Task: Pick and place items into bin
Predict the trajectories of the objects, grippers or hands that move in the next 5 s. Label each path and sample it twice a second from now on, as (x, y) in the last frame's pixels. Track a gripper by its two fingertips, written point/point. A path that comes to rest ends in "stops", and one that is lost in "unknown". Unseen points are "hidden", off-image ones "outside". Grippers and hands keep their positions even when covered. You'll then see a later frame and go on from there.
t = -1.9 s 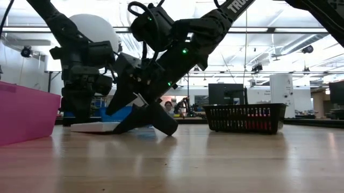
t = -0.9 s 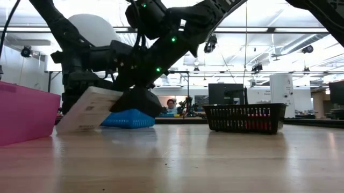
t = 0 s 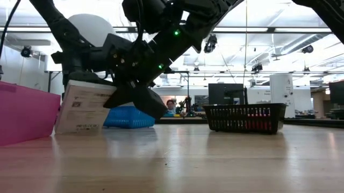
flat white box: (85, 107) (92, 78) (111, 72) (125, 69) (127, 74) (133, 78) (131, 64) (134, 40) (134, 37) (135, 39) (137, 40)
robot's left gripper: (77, 137)/(77, 137) (86, 120)/(86, 120) (97, 87)/(97, 87) (99, 41)/(99, 41) (89, 11)/(89, 11) outside outside (101, 6)/(100, 3) (120, 29)/(116, 20) (131, 35)/(128, 29) (132, 29)/(131, 28)
robot's right gripper: (106, 104)/(106, 103) (112, 78)/(112, 78) (126, 68)/(126, 68) (141, 66)/(141, 66) (140, 73)/(140, 73) (145, 78)/(144, 77) (144, 74)/(144, 74) (148, 39)/(148, 39) (149, 39)/(149, 39) (149, 40)/(150, 40) (151, 41)/(151, 42)

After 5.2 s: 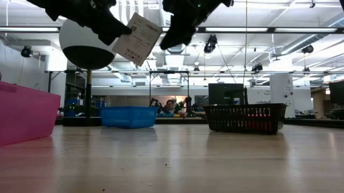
flat white box: (137, 40) (130, 70) (129, 88) (128, 102) (127, 108) (128, 112) hidden hidden hidden hidden hidden
robot's left gripper: (131, 29)/(131, 28) (126, 57)/(126, 57) (127, 78)/(126, 78) (126, 87)/(125, 88) (128, 95)/(127, 96) (131, 99)/(128, 102) (131, 88)/(122, 97) (134, 54)/(130, 51) (116, 7)/(116, 7) outside (81, 18)/(81, 18)
robot's right gripper: (159, 46)/(159, 47) (178, 52)/(179, 57) (178, 52)/(179, 57) (178, 53)/(180, 57) (179, 53)/(180, 57) (179, 54)/(180, 57) (179, 54)/(181, 58) (182, 55)/(183, 59) (180, 54)/(180, 56) (175, 51)/(175, 53) (165, 42)/(165, 44)

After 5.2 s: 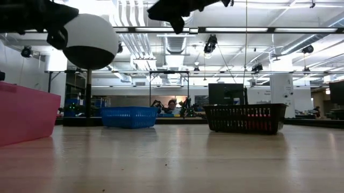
robot's left gripper: (81, 9)/(81, 9) (90, 37)/(90, 37) (90, 42)/(90, 42) (86, 39)/(86, 39) (88, 37)/(88, 37) (87, 40)/(87, 40) (84, 46)/(84, 46) stops
robot's right gripper: (149, 15)/(149, 18) outside outside outside (264, 19)/(264, 19) (274, 23)/(274, 23) (277, 38)/(277, 38) (274, 41)/(274, 41) stops

